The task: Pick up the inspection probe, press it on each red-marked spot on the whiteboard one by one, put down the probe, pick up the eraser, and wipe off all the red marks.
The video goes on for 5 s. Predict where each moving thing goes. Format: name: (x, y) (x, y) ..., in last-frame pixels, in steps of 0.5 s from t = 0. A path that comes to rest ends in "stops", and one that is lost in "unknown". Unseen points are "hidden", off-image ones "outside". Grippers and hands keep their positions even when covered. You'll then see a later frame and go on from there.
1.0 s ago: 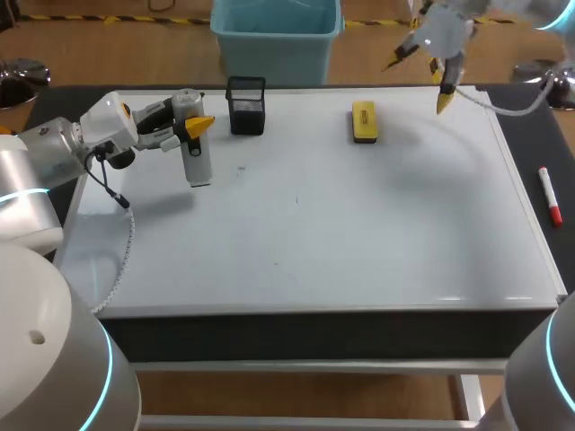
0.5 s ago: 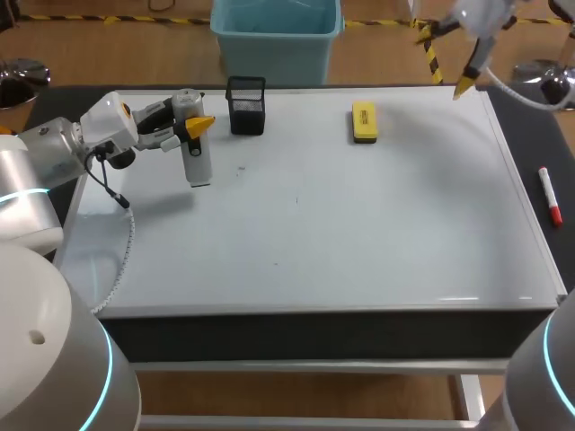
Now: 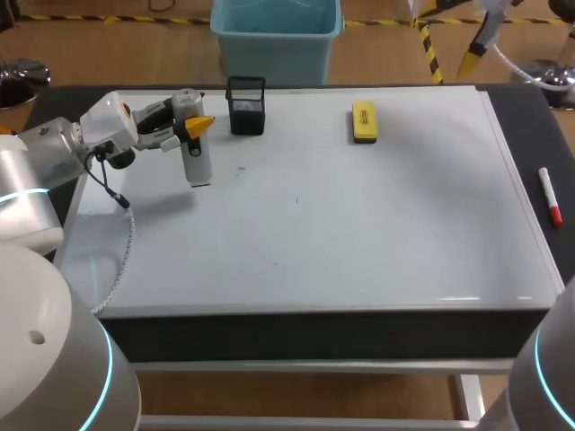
grey inspection probe: (193, 138) (193, 138) (195, 123) (203, 89) (218, 59) (234, 44) (243, 43) (245, 47) (247, 55) (248, 64) (247, 73)
robot's left gripper: (200, 106) (200, 106) (205, 98) (210, 50) (227, 21) (244, 13) (253, 12) (254, 17) (257, 25) (258, 35) (257, 43)

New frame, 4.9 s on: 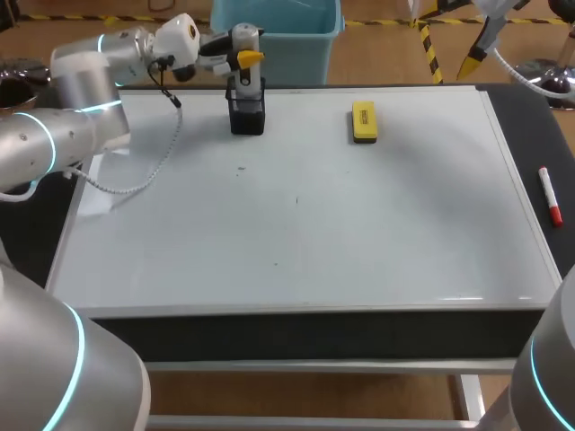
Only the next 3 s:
grey inspection probe: (247, 71) (247, 79) (247, 84) stops
robot's left gripper: (257, 41) (257, 49) (256, 54) (256, 56) (257, 56) (254, 53) (241, 42)

